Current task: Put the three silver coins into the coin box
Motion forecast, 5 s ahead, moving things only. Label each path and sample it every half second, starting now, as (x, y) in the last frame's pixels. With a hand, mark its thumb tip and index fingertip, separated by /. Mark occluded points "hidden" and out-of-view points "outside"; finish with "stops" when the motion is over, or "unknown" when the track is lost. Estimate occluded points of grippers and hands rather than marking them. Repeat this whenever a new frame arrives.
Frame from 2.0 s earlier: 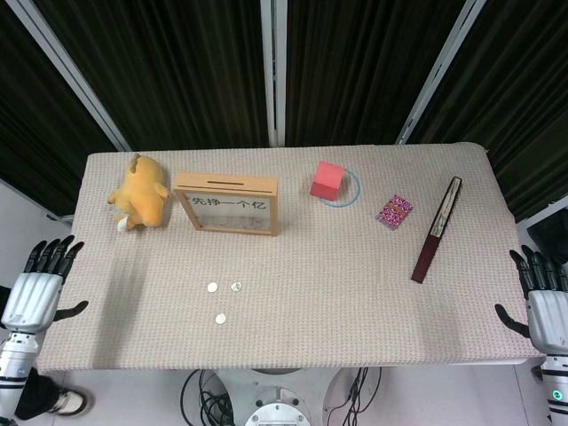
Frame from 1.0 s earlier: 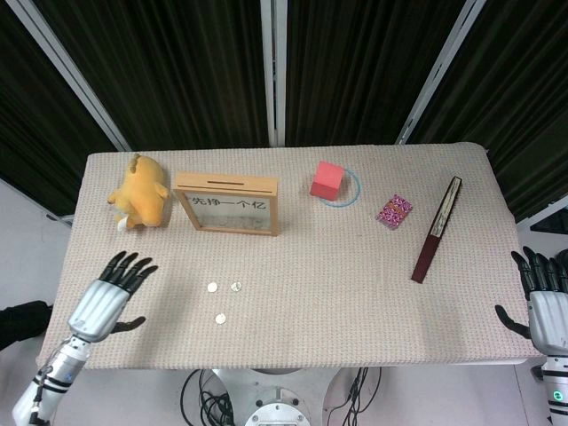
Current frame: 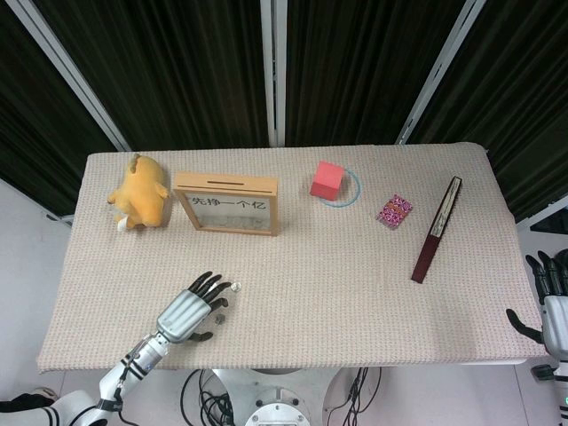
silver coin: (220, 319) (220, 319) (220, 319) (220, 319) (220, 319) (220, 319) (220, 318) (219, 313) (213, 305) (182, 250) (194, 197)
left robot hand: (212, 335)/(226, 304) (214, 332)/(223, 310) (215, 330)/(223, 311) (217, 328)/(222, 315) (218, 326)/(221, 317) (218, 325)/(222, 318) (220, 322)/(223, 316) (220, 316)/(222, 310) (214, 308)/(214, 303) (183, 252)/(181, 248) (194, 200)/(192, 195)

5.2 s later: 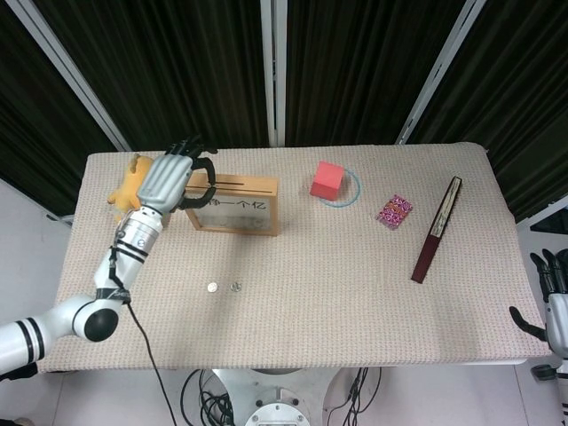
silver coin: (214, 185) (228, 181) (227, 183) (227, 183) hidden hidden hidden hidden hidden hidden hidden
left robot hand: (214, 188)/(212, 184) (228, 183)/(227, 179) (227, 185)/(225, 181) (230, 188)/(233, 169) (227, 234)/(236, 201) (209, 298)/(219, 278) (208, 300)/(214, 282) (210, 299)/(213, 283) (211, 297)/(214, 284) stops

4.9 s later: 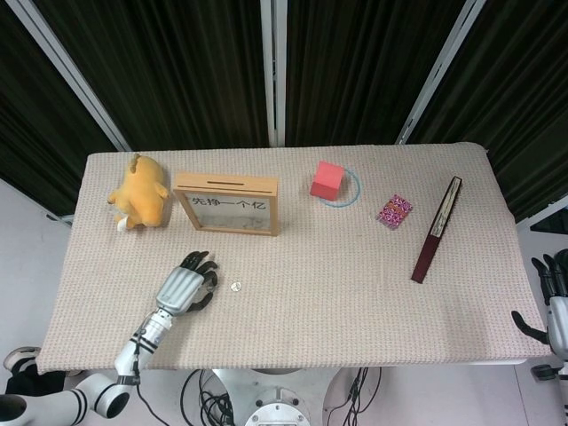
silver coin: (212, 288) (212, 287) (212, 287) (210, 285) (213, 285) (186, 259) (199, 212) (215, 184) (220, 182) hidden hidden
left robot hand: (211, 294)/(214, 285) (212, 292)/(214, 284) (212, 290)/(214, 281) (210, 287)/(211, 282) (213, 287)/(214, 282) (185, 262)/(184, 256) (198, 214)/(198, 209) (215, 186)/(214, 182) (220, 184)/(219, 179) (221, 187)/(220, 166) (221, 226)/(224, 198)

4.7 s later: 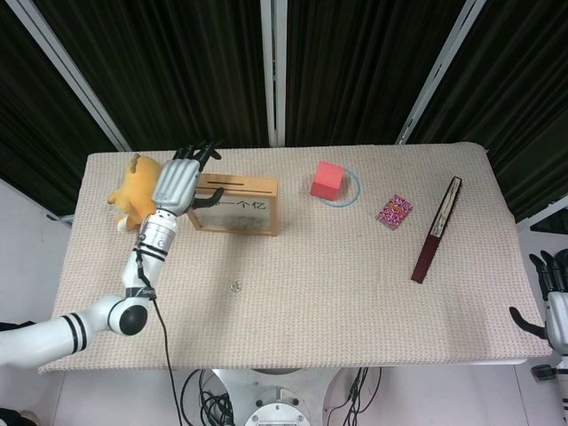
left robot hand: (222, 189)/(220, 158) (220, 251)/(226, 225) (220, 301)/(231, 280) (226, 302)/(234, 283) (230, 299)/(235, 283) (233, 297)/(237, 283) (234, 296)/(237, 284) (234, 293)/(236, 286) (234, 292)/(237, 285) stops

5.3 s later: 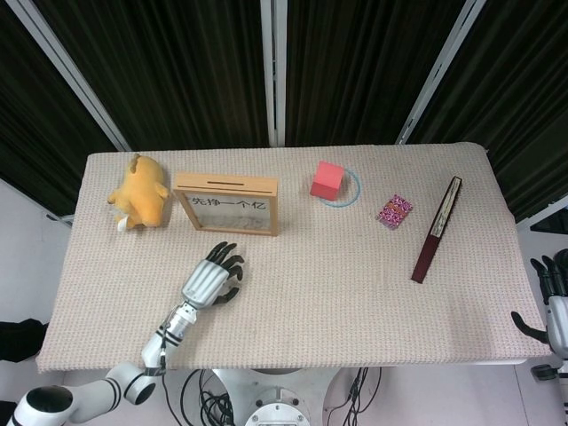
silver coin: (234, 285) (234, 285) (235, 283) (237, 265) (247, 212) (248, 183) (239, 181) (233, 182) (232, 183) hidden hidden
left robot hand: (238, 288)/(240, 279) (236, 287)/(236, 282) (236, 286)/(236, 281) (237, 268)/(236, 263) (247, 214)/(245, 209) (248, 185)/(247, 180) (239, 183)/(238, 178) (233, 184)/(233, 179) (230, 186)/(231, 171) (186, 229)/(186, 191) (122, 289)/(122, 240)
right robot hand: (512, 312)/(532, 259) (513, 313)/(532, 260) (512, 312)/(532, 260) (509, 310)/(528, 257) (508, 309)/(528, 255) (511, 309)/(533, 256) (512, 309)/(535, 256) (513, 309)/(535, 256) (512, 309)/(534, 255) (506, 307)/(524, 253) (498, 305)/(511, 251)

